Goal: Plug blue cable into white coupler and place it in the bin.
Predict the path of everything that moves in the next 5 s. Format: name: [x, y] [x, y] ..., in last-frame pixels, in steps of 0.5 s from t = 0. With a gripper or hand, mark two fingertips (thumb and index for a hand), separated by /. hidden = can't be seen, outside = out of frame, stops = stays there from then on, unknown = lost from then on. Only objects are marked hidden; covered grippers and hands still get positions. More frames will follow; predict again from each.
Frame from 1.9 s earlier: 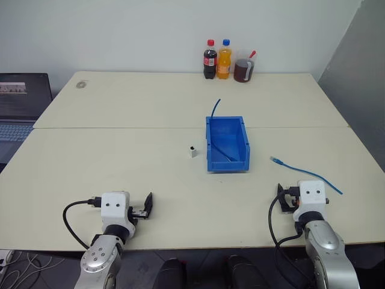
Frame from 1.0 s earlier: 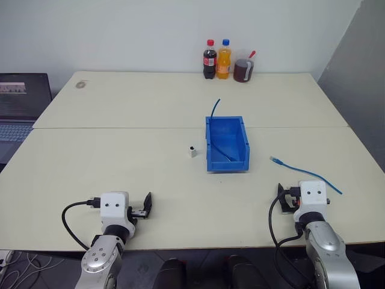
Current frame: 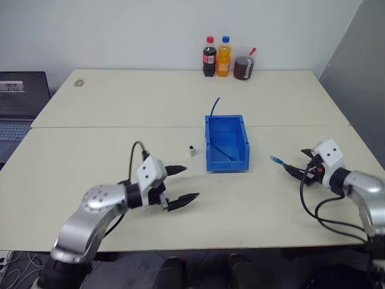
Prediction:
blue network cable: [307, 172] [310, 180] [313, 187] [297, 195] [239, 202] stops
left gripper: [187, 168]/[200, 193] [189, 174]/[201, 200] [191, 180]/[202, 207] [177, 205]/[192, 230] [149, 225]/[176, 241] [151, 209]/[173, 230] [187, 193]/[191, 216] [202, 193]/[200, 205] [203, 198]/[202, 202] [203, 194]/[201, 208] [202, 195]/[201, 206]
right gripper: [283, 165]/[301, 151] [287, 172]/[298, 163] [291, 180]/[296, 175] [276, 191]/[277, 188] [217, 202]/[217, 198] [223, 213]/[223, 189] [235, 215]/[240, 194] [241, 218]/[249, 198] [243, 217]/[251, 199] stops
human hand: outside outside outside outside [353, 126]/[357, 134] [359, 132]/[364, 140] [364, 141]/[369, 148] outside outside [374, 156]/[380, 164] [372, 153]/[377, 160]

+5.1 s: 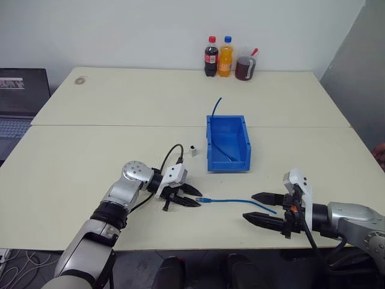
blue network cable: [237, 201] [244, 194] [261, 172] [267, 175] [271, 170] [273, 170] [273, 164] [277, 167] [279, 168] [282, 170] [263, 166]
white coupler: [192, 151] [192, 151] [192, 151] [192, 151] [192, 151] [192, 151] [197, 150] [195, 149] [194, 147] [194, 147] [201, 172]
left gripper: [202, 196]/[201, 205] [205, 196]/[204, 202] [214, 190]/[214, 194] [221, 195]/[221, 199] [224, 194]/[224, 199] [208, 188]/[210, 202] [166, 144]/[181, 159] [185, 145]/[197, 161] [190, 145]/[196, 156] [194, 147]/[197, 152] [201, 171]/[203, 178]
right gripper: [242, 214]/[251, 196] [239, 214]/[247, 197] [232, 211]/[239, 197] [221, 192]/[226, 186] [223, 191]/[224, 189] [226, 190]/[227, 188] [226, 182]/[227, 179] [230, 183]/[231, 181] [231, 185]/[233, 182] [233, 186]/[235, 184] [224, 190]/[225, 186]

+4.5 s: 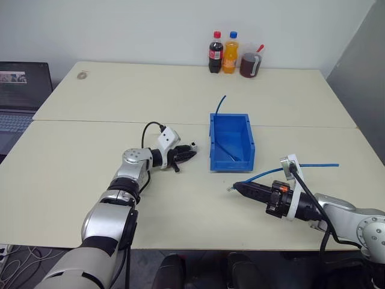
blue network cable: [282, 170] [263, 166] [244, 161] [243, 155] [241, 152] [238, 156] [236, 158] [233, 160] [232, 159] [227, 161] [222, 160]
white coupler: [194, 147] [201, 172] [209, 197] stops
left gripper: [194, 147]/[197, 152] [201, 171]/[203, 178] [208, 194]/[209, 204] stops
right gripper: [233, 186]/[235, 184] [224, 190]/[225, 186] [214, 194]/[215, 188] [214, 189]/[214, 184] [212, 188]/[212, 182] [211, 191]/[211, 185] [211, 193]/[211, 188] [207, 195]/[208, 190] [208, 195]/[209, 190] [206, 196]/[206, 191] [205, 196]/[205, 191]

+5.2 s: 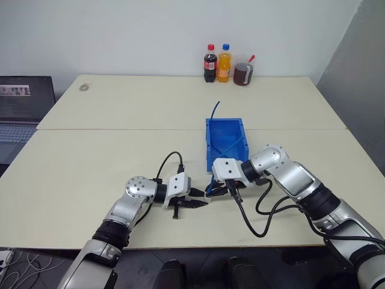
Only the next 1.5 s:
blue network cable: [221, 159] [233, 153] [245, 146] [257, 124]
white coupler: [208, 198] [213, 194] [218, 189] [220, 167]
left gripper: [207, 194]/[208, 204] [200, 182]/[204, 197] [193, 169]/[199, 191] [194, 158]/[201, 183]
right gripper: [205, 196]/[205, 191] [212, 190]/[212, 185] [218, 184]/[220, 179] [223, 160]/[224, 157]

